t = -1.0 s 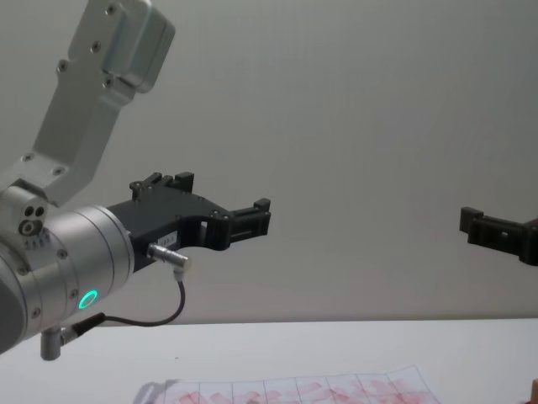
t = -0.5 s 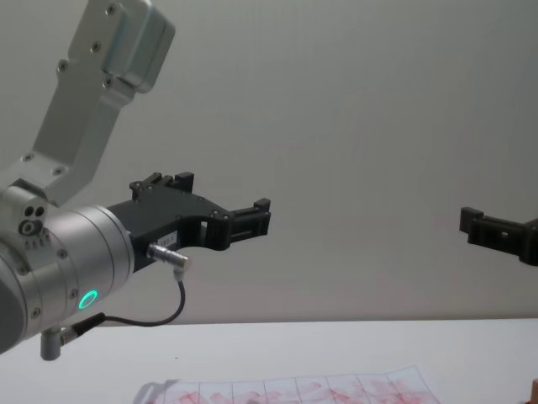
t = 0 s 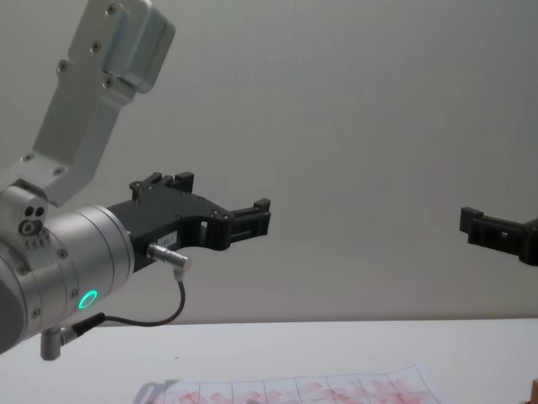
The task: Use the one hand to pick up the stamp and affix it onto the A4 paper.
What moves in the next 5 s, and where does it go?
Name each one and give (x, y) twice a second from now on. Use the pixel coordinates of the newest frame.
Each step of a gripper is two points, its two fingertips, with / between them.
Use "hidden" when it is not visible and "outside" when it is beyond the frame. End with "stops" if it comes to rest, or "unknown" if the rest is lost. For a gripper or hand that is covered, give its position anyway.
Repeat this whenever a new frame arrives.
wooden stamp: (535, 393) (535, 393) (535, 393) (535, 393) (535, 393) (535, 393) (535, 393) (535, 385) (526, 359) (485, 307) (424, 320)
right gripper: (467, 220)/(536, 197) (494, 253)/(536, 231) (522, 310)/(536, 288) outside outside outside outside outside outside (479, 321)/(507, 314) (420, 333)/(448, 327)

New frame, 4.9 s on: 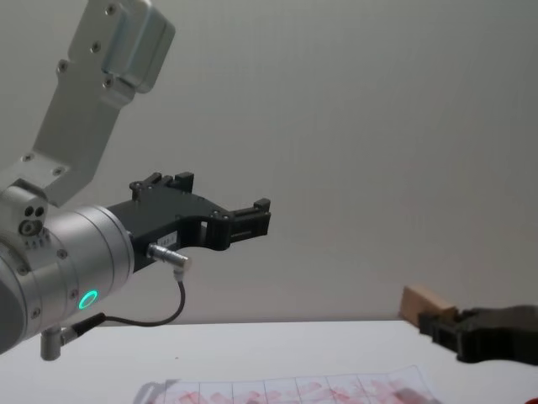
wooden stamp: (428, 311) (410, 359) (410, 391) (408, 396) (414, 364) (466, 330) (508, 302) hidden hidden hidden hidden
right gripper: (424, 323)/(451, 317) (408, 374)/(435, 368) (407, 402)/(435, 402) (406, 402)/(434, 402) (409, 379)/(438, 373) (462, 344)/(490, 338) (504, 316)/(532, 311) outside outside outside outside

